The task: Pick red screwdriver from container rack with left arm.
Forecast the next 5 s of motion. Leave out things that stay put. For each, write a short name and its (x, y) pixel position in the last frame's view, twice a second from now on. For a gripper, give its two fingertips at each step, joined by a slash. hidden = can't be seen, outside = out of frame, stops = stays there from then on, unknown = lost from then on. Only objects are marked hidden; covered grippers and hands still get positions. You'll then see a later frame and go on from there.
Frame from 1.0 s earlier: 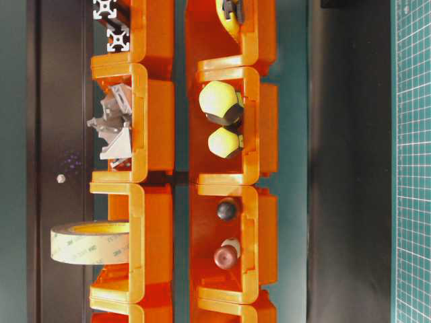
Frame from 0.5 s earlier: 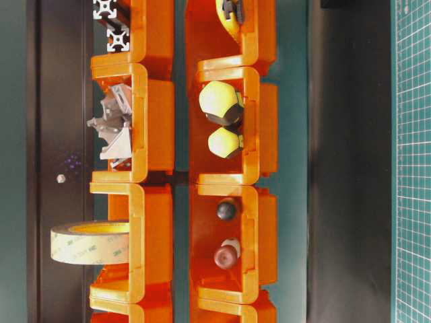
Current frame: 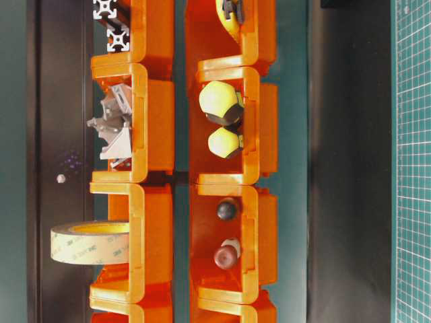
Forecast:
wooden-handled knife: hidden hidden hidden hidden hidden hidden hidden hidden (193, 318) (156, 282) (266, 200)

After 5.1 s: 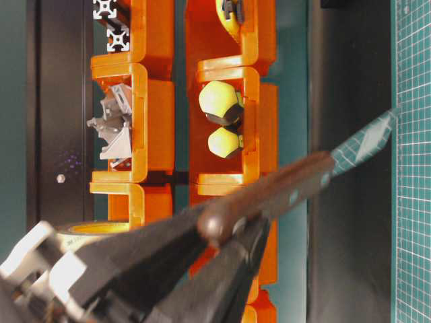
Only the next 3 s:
wooden-handled knife: (291, 183) (326, 161) (332, 157) (359, 170) (391, 190) (409, 205) hidden
black two-finger gripper: (248, 195)/(269, 215) (284, 166)/(307, 183) (290, 160)/(314, 177) (299, 173)/(357, 198) (342, 211)/(406, 236) (376, 263)/(416, 270) (357, 281)/(397, 277)

